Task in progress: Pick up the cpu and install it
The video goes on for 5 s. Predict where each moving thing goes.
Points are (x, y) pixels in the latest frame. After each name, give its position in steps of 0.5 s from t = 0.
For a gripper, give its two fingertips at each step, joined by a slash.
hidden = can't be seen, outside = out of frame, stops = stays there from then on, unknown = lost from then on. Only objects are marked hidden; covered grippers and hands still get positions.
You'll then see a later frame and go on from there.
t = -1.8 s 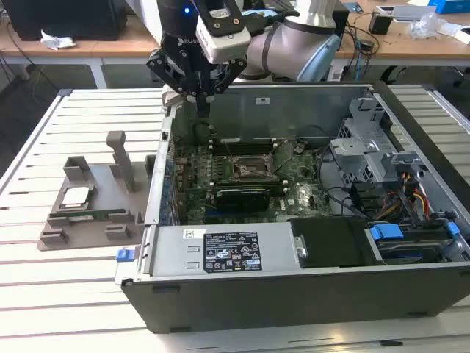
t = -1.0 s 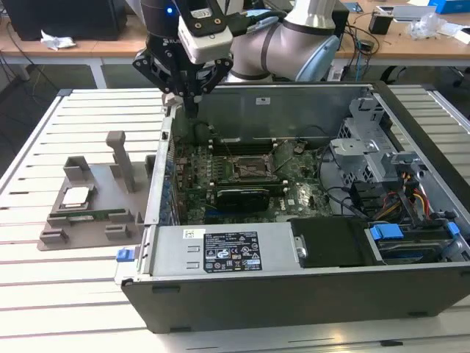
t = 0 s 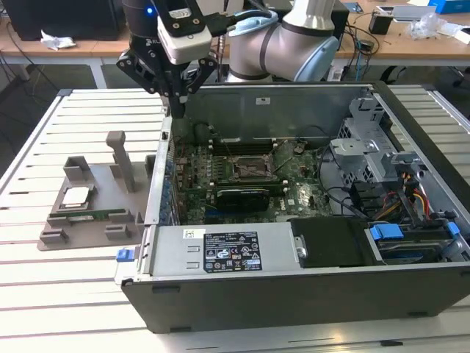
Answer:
gripper: (179, 116)/(178, 116) (167, 116)/(167, 116) (155, 117)/(154, 117) (140, 117)/(140, 117) (130, 117)/(130, 117) (121, 117)/(121, 117) (114, 118)/(114, 118) (106, 118)/(105, 118) (97, 118)/(96, 118) (87, 118)/(86, 118) (80, 118)/(80, 118)

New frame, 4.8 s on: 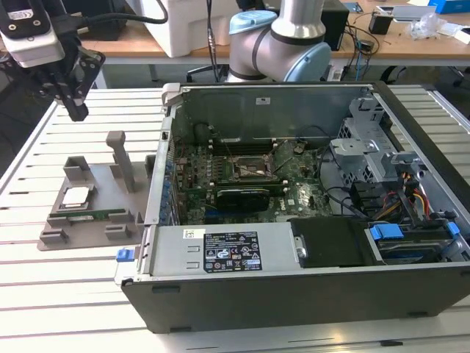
gripper: (83, 118)/(82, 118) (74, 119)/(74, 119) (66, 119)/(66, 119) (59, 119)/(58, 119) (50, 119)/(49, 119) (43, 119)/(43, 119) (34, 120)/(33, 120) (26, 120)/(26, 120) (16, 121)/(15, 121) stops

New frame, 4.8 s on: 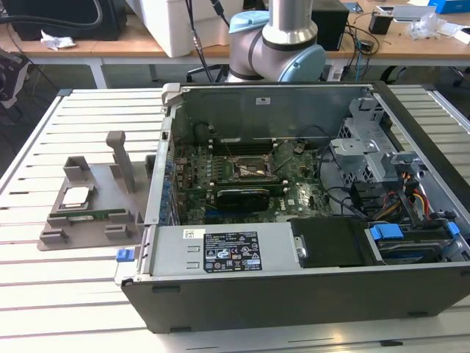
gripper: (15, 121)/(15, 121) (15, 121)/(15, 121) (20, 121)/(10, 121) (27, 120)/(1, 120) (30, 120)/outside (30, 120)/outside (30, 120)/outside (32, 123)/outside (34, 127)/outside (36, 130)/(1, 131) (37, 133)/(3, 134)

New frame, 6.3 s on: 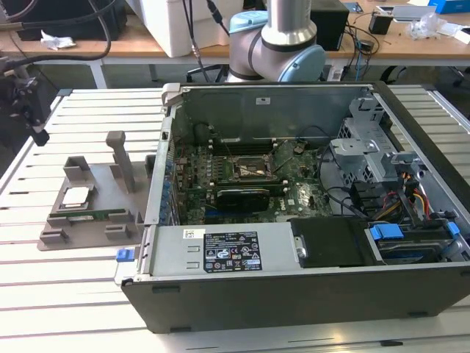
gripper: (43, 143)/(10, 144) (45, 146)/(12, 147) (47, 150)/(15, 151) (49, 153)/(17, 154) (51, 157)/(19, 158) (52, 159)/(21, 160) (53, 161)/(22, 162) (55, 163)/(24, 164) (56, 166)/(25, 167) (58, 169)/(28, 170) (60, 172)/(29, 173)

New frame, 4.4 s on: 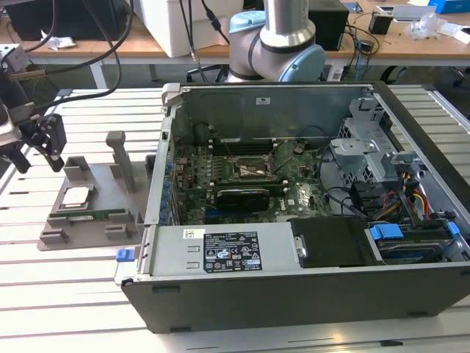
gripper: (58, 168)/(27, 169) (59, 171)/(29, 172) (61, 173)/(31, 174) (62, 176)/(32, 177) (63, 178)/(34, 179) (67, 181)/(37, 182) (72, 183)/(44, 185) (75, 185)/(46, 187) (78, 186)/(50, 189) (82, 188)/(54, 190) (85, 190)/(57, 193)

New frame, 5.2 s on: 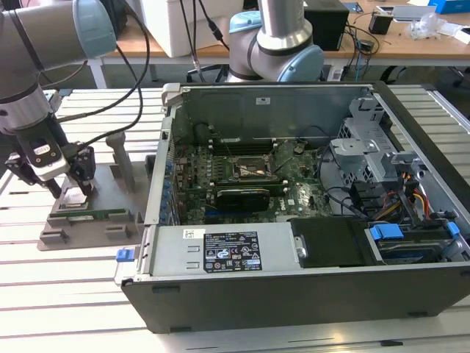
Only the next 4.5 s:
silver CPU chip: (76, 196) (76, 196) (76, 196) (76, 196) (75, 196) (75, 196) (74, 195) (74, 194) (71, 189) (67, 184)

